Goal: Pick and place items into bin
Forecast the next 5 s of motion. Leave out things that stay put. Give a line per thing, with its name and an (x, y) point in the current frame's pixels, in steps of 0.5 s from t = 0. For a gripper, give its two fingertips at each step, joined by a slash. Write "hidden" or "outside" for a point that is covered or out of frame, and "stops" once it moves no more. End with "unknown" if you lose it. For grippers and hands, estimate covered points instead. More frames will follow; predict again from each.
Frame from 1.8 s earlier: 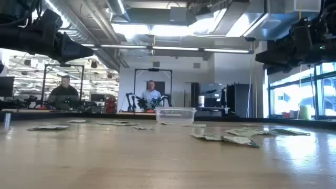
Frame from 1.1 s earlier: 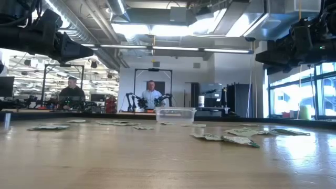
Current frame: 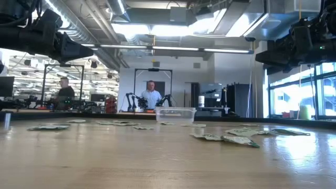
robot's right gripper: (256, 57)/(256, 60) (256, 57)/(256, 60) (256, 57)/(256, 60) (256, 57)/(256, 60) (256, 57)/(256, 60) (256, 57)/(256, 60) (256, 57)/(256, 60) (256, 56)/(256, 58) (247, 54)/(247, 56) (244, 100)/(246, 101) (250, 123)/(254, 123)

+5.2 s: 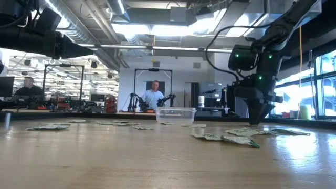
green tea packet: (249, 125) (249, 122) (216, 90) (185, 67) (176, 102) (180, 109) (179, 113) (178, 117) stops
robot's right gripper: (252, 126)/(255, 126) (254, 126)/(254, 126) (217, 96)/(218, 96) (185, 73)/(185, 73) (179, 103)/(179, 103) (179, 105)/(180, 105) (182, 101)/(185, 101) (194, 97)/(193, 97) (195, 108)/(195, 108) (202, 125)/(201, 124) (201, 125)/(200, 124)

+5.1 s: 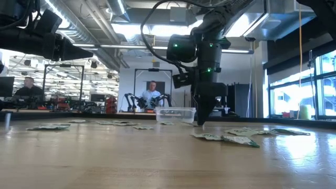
green tea packet: (192, 123) (189, 112) (186, 109) (182, 107) (183, 115) (183, 118) stops
green tea packet: (167, 124) (167, 124) (167, 124) (167, 124) (167, 124) (167, 124) (167, 124) (167, 124) (166, 122) (164, 112) (165, 102)
robot's right gripper: (200, 125)/(200, 124) (193, 110)/(193, 110) (182, 94)/(182, 94) (187, 107)/(187, 107) (185, 107)/(185, 107) (169, 99)/(169, 99) (166, 108)/(166, 108) (167, 115)/(167, 114) (168, 124)/(168, 123) (169, 123)/(169, 123) (166, 96)/(166, 96)

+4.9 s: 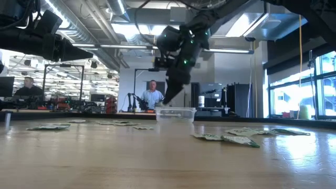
green tea packet: (162, 104) (173, 99) (178, 110) (178, 117) stops
robot's left gripper: (93, 57)/(93, 57) (93, 57)/(93, 57) (93, 57)/(93, 57) (93, 57)/(93, 57) (93, 57)/(93, 57) (96, 57)/(95, 56) (117, 72)/(116, 71) (129, 105)/(127, 105) (127, 120)/(126, 121) (127, 122)/(126, 123) (125, 123)/(125, 123)
robot's right gripper: (165, 101)/(165, 101) (178, 100)/(179, 100) (182, 108)/(183, 108) (183, 108)/(184, 108) (181, 71)/(183, 73) (207, 46)/(208, 50) (216, 40)/(217, 44) (217, 40)/(217, 44) (218, 50)/(218, 53) stops

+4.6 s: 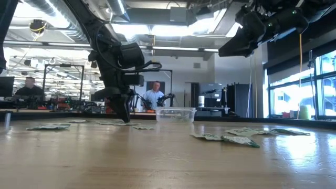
green tea packet: (122, 121) (121, 121) (120, 120) (131, 110) (150, 94) (164, 90) (169, 103) (174, 115) stops
robot's left gripper: (126, 123)/(126, 123) (125, 123)/(125, 123) (120, 126)/(119, 127) (120, 126)/(120, 126) (152, 100)/(152, 100) (174, 78)/(174, 78) (179, 99)/(179, 99) (176, 99)/(177, 99) (149, 78)/(148, 78) (138, 105)/(136, 105) (136, 112)/(133, 113)
robot's right gripper: (219, 52)/(219, 55) (219, 52)/(219, 55) (219, 52)/(219, 55) (219, 52)/(219, 56) (220, 54)/(220, 56) (220, 54)/(220, 57) (220, 55)/(220, 58) (221, 55)/(220, 58) (223, 59)/(223, 62) stops

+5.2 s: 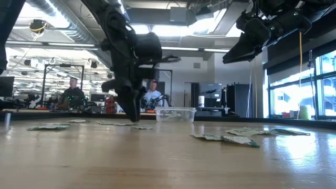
green tea packet: (125, 124) (126, 123) (127, 121) (153, 96) (162, 96) (166, 104) (168, 109) (169, 113) stops
robot's left gripper: (136, 121)/(133, 122) (135, 125)/(133, 126) (134, 125)/(134, 125) (159, 96)/(159, 96) (177, 82)/(177, 82) (173, 102)/(173, 102) (170, 106)/(170, 106) (168, 80)/(166, 80) (147, 98)/(142, 98) (149, 106)/(145, 107) (149, 119)/(140, 120)

